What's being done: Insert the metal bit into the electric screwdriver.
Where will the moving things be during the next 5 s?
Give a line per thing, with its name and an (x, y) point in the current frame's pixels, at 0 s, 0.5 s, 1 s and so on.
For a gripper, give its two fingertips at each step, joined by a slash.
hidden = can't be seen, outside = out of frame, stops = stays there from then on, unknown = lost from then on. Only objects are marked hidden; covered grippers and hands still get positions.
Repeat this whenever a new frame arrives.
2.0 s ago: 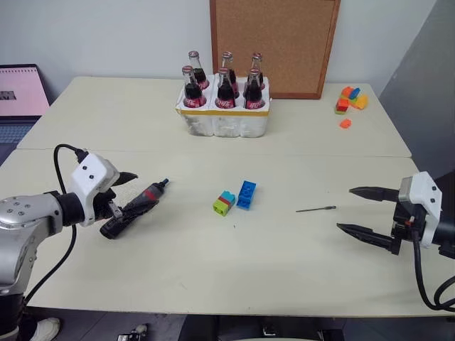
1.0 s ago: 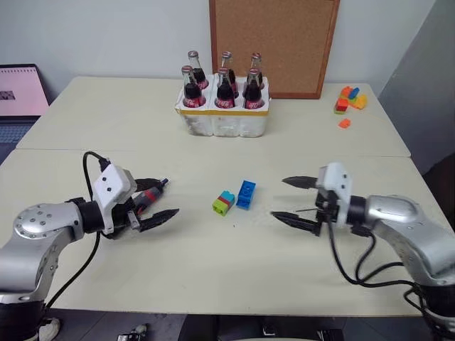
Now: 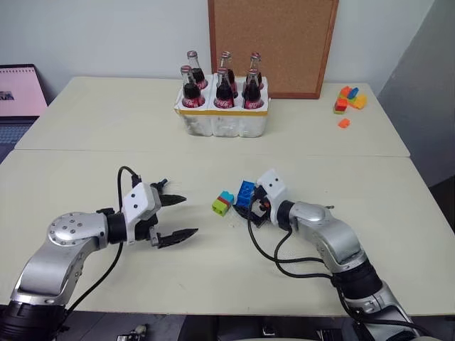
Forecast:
blue toy block: (246, 195) (250, 187) (250, 182) (258, 180) (301, 179) (345, 178) (373, 178) hidden (377, 182) stops
green, red and blue block stack: (223, 203) (223, 203) (223, 203) (223, 203) hidden hidden hidden (223, 203) (223, 203) (223, 203) (265, 205)
left gripper: (187, 199)/(199, 229) (190, 195)/(202, 226) (193, 194)/(205, 224) (201, 191)/(213, 223) (230, 186)/(242, 220) (260, 180)/(271, 218) (271, 181)/(280, 219) (219, 182)/(228, 218) (179, 199)/(189, 233) (174, 199)/(182, 233) (210, 196)/(217, 233)
right gripper: (250, 187)/(232, 205) (254, 185)/(240, 197) (252, 181)/(234, 194) (261, 179)/(244, 189) (305, 177)/(289, 186) (349, 175)/(335, 182) (372, 173)/(356, 182) (336, 158)/(312, 181) (254, 183)/(238, 211) (230, 195)/(213, 214) (270, 201)/(254, 211)

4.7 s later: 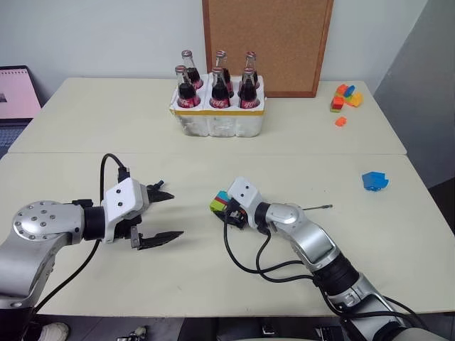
green, red and blue block stack: (221, 202) (293, 207) (366, 211) (392, 219) (395, 223) stops
black electric screwdriver: (132, 210) (132, 210) (132, 210) (132, 210) (132, 210) (132, 210) (132, 210) (132, 210) (133, 209) (134, 207) (168, 188)
left gripper: (175, 197)/(184, 232) (233, 196)/(238, 235) (291, 195)/(292, 237) (302, 190)/(303, 232) (271, 180)/(275, 218) (176, 164)/(187, 193) (140, 165)/(155, 188) (142, 181)/(155, 202) (148, 183)/(159, 199) (153, 184)/(164, 196) (181, 166)/(193, 177)
right gripper: (228, 198)/(213, 211) (299, 203)/(282, 211) (369, 207)/(351, 210) (402, 210)/(375, 212) (392, 204)/(357, 212) (293, 191)/(278, 228) (259, 204)/(250, 244) (240, 204)/(228, 244) (240, 206)/(228, 248) (239, 209)/(228, 251) (251, 205)/(240, 247)

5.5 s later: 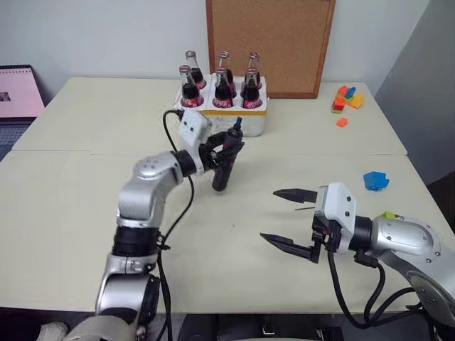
black electric screwdriver: (227, 156) (229, 168) (217, 174) (231, 162) (243, 173) (246, 176) (247, 174) (248, 166) (245, 164) (240, 164) (239, 165)
thin metal bit: (315, 208) (315, 208) (315, 208) (315, 208) (315, 208) (315, 208) (315, 206) (293, 166) (269, 124) (248, 93) (236, 99)
left gripper: (228, 133)/(245, 143) (226, 147)/(243, 155) (211, 156)/(228, 164) (225, 143)/(243, 153) (238, 154)/(255, 164) (241, 157)/(259, 168) (243, 154)/(260, 165) (243, 147)/(261, 156) (239, 145)/(257, 152) (235, 145)/(252, 152) (233, 146)/(250, 153)
right gripper: (272, 193)/(259, 234) (277, 184)/(264, 224) (279, 186)/(267, 225) (310, 186)/(305, 221) (315, 192)/(319, 222) (316, 198)/(320, 214) (317, 202)/(319, 208) (296, 168)/(295, 172) (270, 129)/(268, 134) (247, 100)/(244, 105) (236, 107)/(233, 111)

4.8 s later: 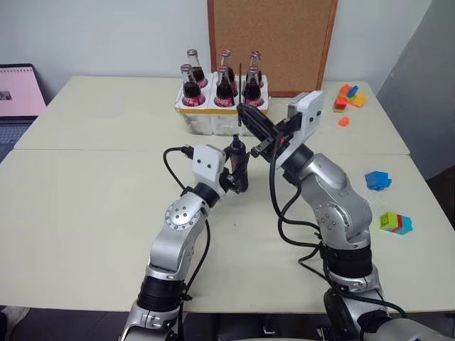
black electric screwdriver: (239, 165) (239, 165) (239, 165) (239, 165) (239, 165) (240, 166) (240, 166) (241, 165) (242, 164) (207, 148) (215, 180)
thin metal bit: (240, 95) (230, 105) (235, 109) (235, 111) (232, 114) (232, 115) (235, 115) (238, 115) (240, 114) (237, 114) (264, 194)
left gripper: (233, 146)/(250, 153) (233, 146)/(250, 153) (233, 146)/(250, 153) (233, 146)/(250, 153) (234, 146)/(251, 154) (235, 147)/(252, 155) (235, 147)/(252, 155) (236, 147)/(252, 154) (237, 146)/(254, 153) (213, 133)/(223, 143) (228, 178)/(225, 192)
right gripper: (240, 103)/(237, 107) (231, 112)/(228, 116) (235, 116)/(232, 119) (236, 118)/(233, 122) (234, 120)/(231, 125) (235, 122)/(232, 126) (238, 126)/(235, 130) (244, 121)/(236, 128) (258, 105)/(236, 120) (307, 109)/(279, 133) (302, 174)/(291, 211)

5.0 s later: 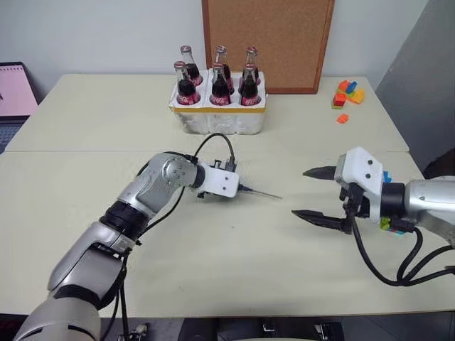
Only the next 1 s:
black electric screwdriver: (215, 180) (218, 170) (218, 170)
left gripper: (228, 178)/(225, 192) (232, 170)/(227, 188) (229, 161)/(237, 197)
right gripper: (302, 174)/(291, 211) (303, 185)/(292, 222) (309, 180)/(299, 216)

